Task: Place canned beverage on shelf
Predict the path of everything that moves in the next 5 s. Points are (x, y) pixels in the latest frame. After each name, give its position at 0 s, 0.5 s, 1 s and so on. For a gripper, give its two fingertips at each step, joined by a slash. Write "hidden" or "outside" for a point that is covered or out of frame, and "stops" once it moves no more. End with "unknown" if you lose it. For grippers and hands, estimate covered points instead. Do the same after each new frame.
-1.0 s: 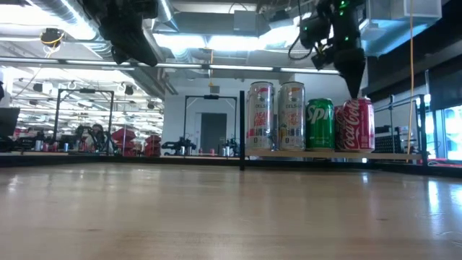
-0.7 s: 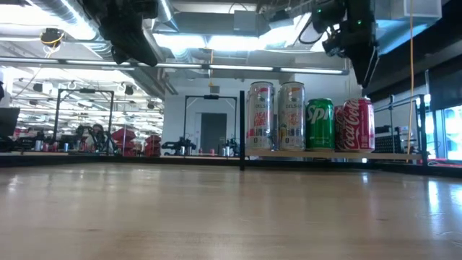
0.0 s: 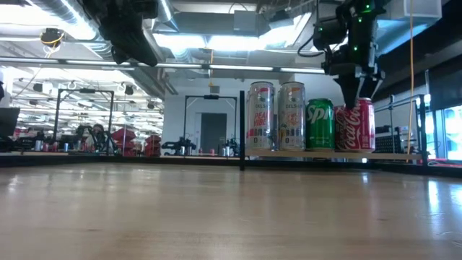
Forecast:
red Coca-Cola can: (359, 125) (360, 125) (354, 126) (350, 126) stops
robot's left gripper: (156, 65)/(156, 64) (156, 65)/(156, 65) (156, 65)/(156, 65) (156, 65)/(156, 65) (156, 65)/(156, 65) (173, 49)/(173, 48) outside outside outside outside (101, 3)/(101, 3)
robot's right gripper: (349, 109)/(362, 108) (356, 110)/(360, 110) (349, 110)/(349, 111) (350, 111)/(349, 109) (340, 86)/(342, 90) (294, 25)/(300, 44) outside/(285, 2) outside/(285, 3) (298, 58)/(298, 62) (321, 55)/(320, 58) (347, 49)/(346, 53)

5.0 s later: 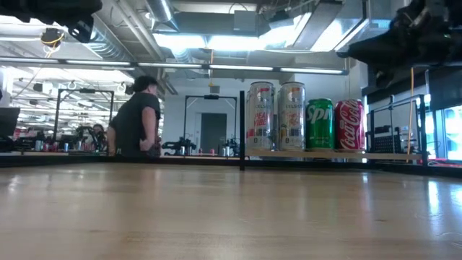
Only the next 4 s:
robot's left gripper: (101, 3)/(101, 3) (92, 10)/(92, 10) (101, 34)/(101, 34) (99, 47)/(99, 47) stops
robot's right gripper: (347, 49)/(346, 53) (362, 60)/(361, 63) (362, 63)/(360, 66) (364, 69)/(362, 71) (357, 77)/(357, 80) stops

